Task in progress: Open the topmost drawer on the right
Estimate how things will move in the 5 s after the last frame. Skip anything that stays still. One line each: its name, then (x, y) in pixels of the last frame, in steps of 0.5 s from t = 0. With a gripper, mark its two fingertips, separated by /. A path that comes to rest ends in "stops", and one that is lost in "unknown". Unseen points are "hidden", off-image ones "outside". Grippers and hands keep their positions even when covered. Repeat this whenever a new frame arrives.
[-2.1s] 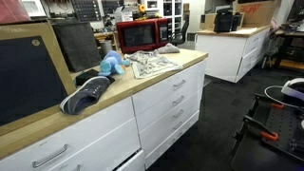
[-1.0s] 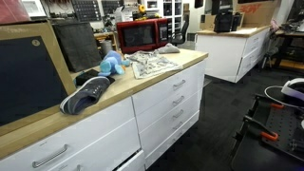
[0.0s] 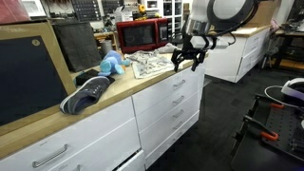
gripper: (192, 70)/(176, 71) (195, 78)/(180, 79) (194, 83)/(179, 83) (195, 83)/(179, 84) (197, 88)/(183, 85) (194, 91)/(182, 85) (189, 88)/(179, 80) (192, 85)/(183, 77) (196, 91)/(187, 83) (193, 93)/(183, 85) (191, 91)/(182, 83)

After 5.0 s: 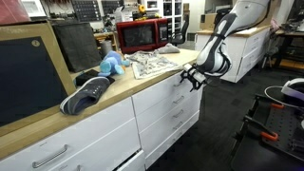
gripper: (191, 91)/(182, 83) (187, 89)/(178, 81) (189, 88)/(179, 81) (189, 88)/(179, 81) (190, 87)/(180, 80) (202, 86)/(193, 79) (207, 90)/(197, 83) (202, 88)/(193, 80) (206, 89)/(197, 80) (208, 90)/(199, 81) (203, 89)/(195, 80)

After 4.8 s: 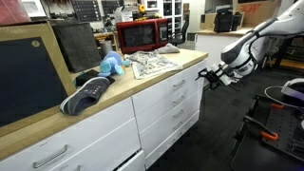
white drawer with metal handle: (171, 86) (171, 86) (171, 86) (171, 86) (171, 86) (171, 87) (172, 87) (173, 90) stops
gripper: (205, 90)/(197, 81) (201, 89)/(193, 79) (197, 90)/(189, 81) (190, 90)/(183, 81) (188, 92)/(180, 83) (189, 93)/(181, 85) (193, 93)/(183, 86) (200, 95)/(190, 88) (214, 94)/(205, 83) (216, 88)/(208, 76) (207, 78)/(200, 66)

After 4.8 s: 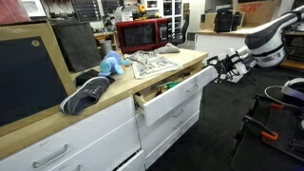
white drawer with metal handle: (175, 91) (175, 91) (175, 91) (175, 91) (176, 92) (177, 92) (177, 93) (177, 93) (179, 93) (182, 95) (185, 97)
gripper: (210, 83)/(203, 70) (204, 76)/(196, 65) (201, 83)/(191, 73) (200, 87)/(190, 79) (200, 87)/(188, 80) (205, 87)/(192, 82) (207, 82)/(194, 76) (206, 85)/(193, 79) (205, 90)/(193, 84) (213, 90)/(199, 85) (225, 91)/(209, 88)

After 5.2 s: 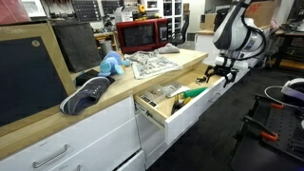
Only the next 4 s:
gripper: (224, 87)/(208, 83) (218, 74)/(205, 71) (219, 65)/(207, 64) (221, 59)/(209, 57) (217, 50)/(205, 49) (214, 34)/(201, 33) (219, 20)/(205, 19) (226, 4)/(213, 1) outside

